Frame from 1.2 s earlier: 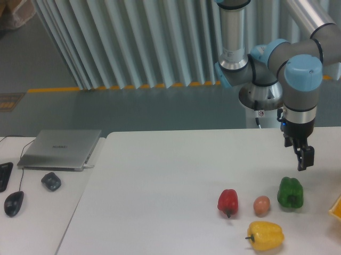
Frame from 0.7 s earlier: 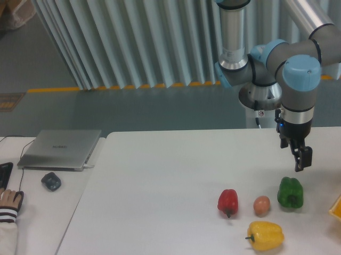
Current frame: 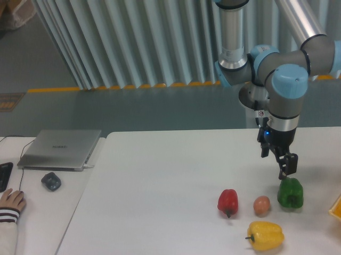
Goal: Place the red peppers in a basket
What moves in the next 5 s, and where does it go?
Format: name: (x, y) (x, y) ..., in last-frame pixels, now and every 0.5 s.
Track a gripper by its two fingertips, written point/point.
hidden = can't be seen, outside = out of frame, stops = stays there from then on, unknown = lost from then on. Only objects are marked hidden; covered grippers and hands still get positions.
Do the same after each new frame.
red bell pepper: (228, 202) (228, 202) (228, 202) (228, 202) (228, 202) (228, 202) (228, 200) (227, 195) (234, 186) (261, 175) (285, 171)
gripper: (282, 177)/(266, 157) (258, 187)/(236, 170) (247, 182)/(221, 173) (244, 188)/(216, 185) (243, 197)/(215, 193) (243, 200)/(215, 196) (243, 203)/(216, 198) (237, 204)/(223, 201) (238, 190)/(225, 186) (265, 180)/(254, 173) (316, 172)/(305, 164)

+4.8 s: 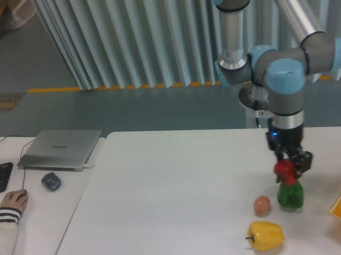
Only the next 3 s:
gripper: (295, 176)/(284, 168) (337, 170)/(325, 161) outside outside outside outside outside

